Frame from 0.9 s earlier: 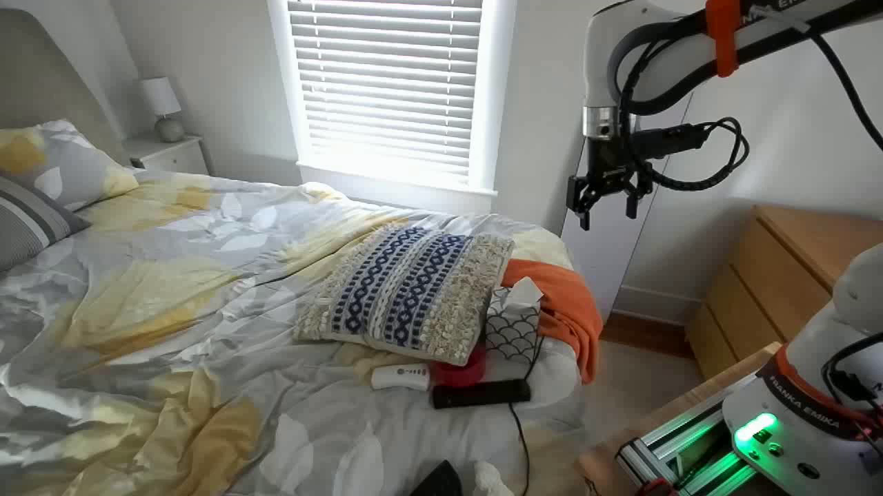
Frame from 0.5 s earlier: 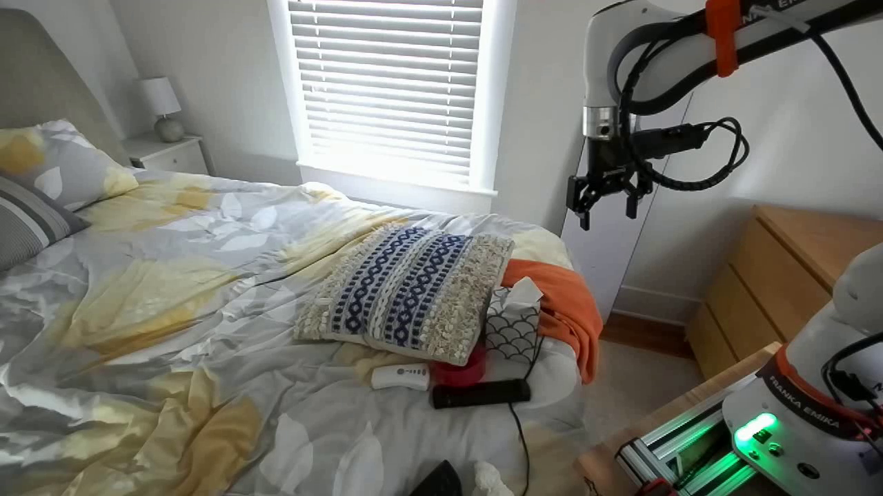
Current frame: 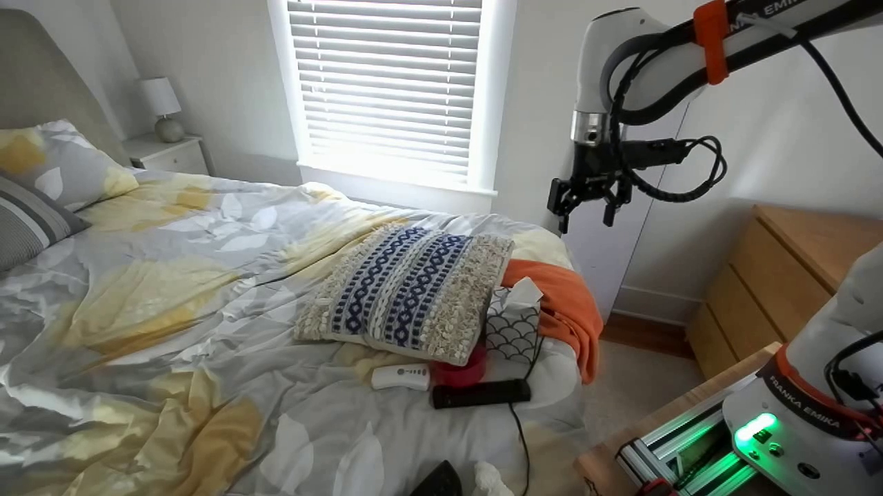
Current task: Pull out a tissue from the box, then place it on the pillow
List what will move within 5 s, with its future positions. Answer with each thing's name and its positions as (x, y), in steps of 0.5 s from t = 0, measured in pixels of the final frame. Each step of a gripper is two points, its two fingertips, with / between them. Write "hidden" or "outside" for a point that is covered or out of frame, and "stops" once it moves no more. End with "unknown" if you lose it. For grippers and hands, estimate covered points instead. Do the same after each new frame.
white tissue: (523, 293) (523, 293) (523, 293) (523, 293) (522, 295) (524, 290) (520, 267) (512, 235) (514, 199) (501, 207) (460, 227)
gripper: (607, 224)/(566, 232) (567, 259)/(528, 258) (556, 281)/(520, 278) (548, 289)/(517, 286) (534, 292)/(523, 291) (528, 280)/(527, 280) (526, 233)/(525, 233) (521, 192)/(521, 192) (531, 160)/(531, 160) (510, 173)/(509, 173) (464, 187)/(464, 187)

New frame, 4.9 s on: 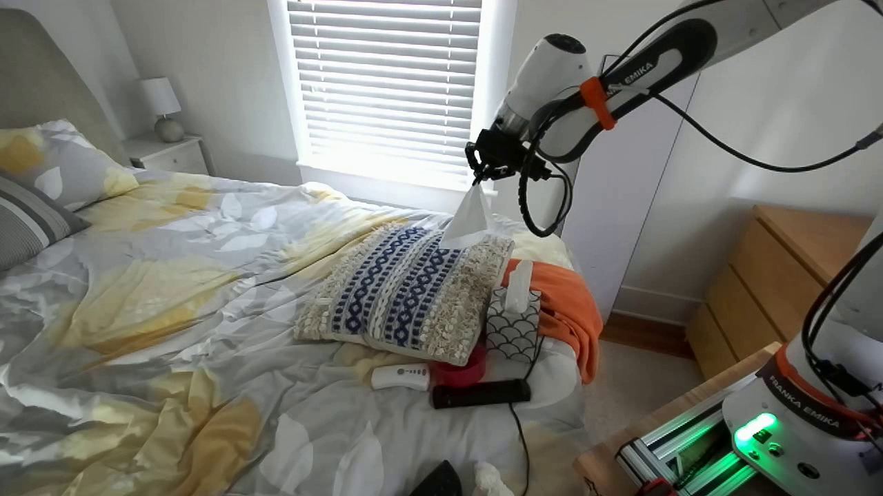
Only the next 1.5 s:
white tissue: (466, 220) (442, 246) (443, 251) (447, 254)
gripper: (475, 184)/(475, 184) (455, 217)/(454, 216) (491, 243)/(475, 240) (535, 223)/(500, 223)

